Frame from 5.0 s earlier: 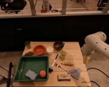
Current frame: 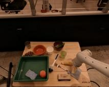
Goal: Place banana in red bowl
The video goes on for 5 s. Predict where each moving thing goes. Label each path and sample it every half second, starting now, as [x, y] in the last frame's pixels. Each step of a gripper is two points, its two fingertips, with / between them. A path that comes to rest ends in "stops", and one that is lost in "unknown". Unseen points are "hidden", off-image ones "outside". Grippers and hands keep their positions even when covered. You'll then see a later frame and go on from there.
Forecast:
yellow banana: [68, 64] [68, 63] [67, 64] [67, 64] [67, 64] [67, 64] [66, 62] [65, 61] [65, 60] [64, 59] [64, 57]
robot's right gripper: [73, 73]/[72, 62] [73, 73]/[72, 63] [73, 73]/[72, 63] [72, 73]/[71, 62] [70, 71]/[70, 61] [68, 68]/[68, 63] [68, 66]/[68, 65] [69, 64]/[69, 64] [69, 62]/[69, 61] [67, 60]/[67, 59] [65, 58]/[65, 57]

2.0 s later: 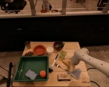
yellow banana: [67, 64] [67, 64] [66, 62] [65, 61] [65, 60] [64, 59] [64, 57] [62, 57] [61, 56] [60, 56] [58, 56]
robot's right gripper: [70, 71]/[70, 61] [68, 68]/[68, 63] [68, 66]/[68, 65] [69, 64]/[69, 64] [69, 62]/[69, 61] [67, 60]/[67, 59] [65, 58]/[65, 57] [62, 56]/[62, 56] [60, 55]/[60, 54] [58, 56]/[58, 54] [58, 55]/[57, 54]

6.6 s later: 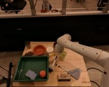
yellow banana: [54, 54] [52, 53] [50, 52] [48, 51] [47, 51] [45, 50] [44, 49] [43, 49] [42, 49] [41, 49] [39, 47]
robot's right gripper: [57, 57]/[55, 52] [55, 54]/[54, 53] [53, 52]/[52, 52] [50, 51]/[50, 50] [49, 50]/[49, 49] [48, 49]/[48, 49] [47, 49]/[47, 48] [46, 49]/[45, 48] [44, 49]/[44, 48] [43, 49]/[43, 48] [42, 46]/[42, 45]

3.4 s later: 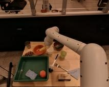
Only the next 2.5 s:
yellow banana: [43, 49] [42, 49] [41, 49] [40, 47] [38, 45] [37, 45]
robot's right gripper: [46, 49]/[45, 48] [45, 49]/[44, 48] [44, 49]/[43, 48] [42, 46]/[42, 46] [40, 45]/[40, 45] [40, 45]/[39, 45]

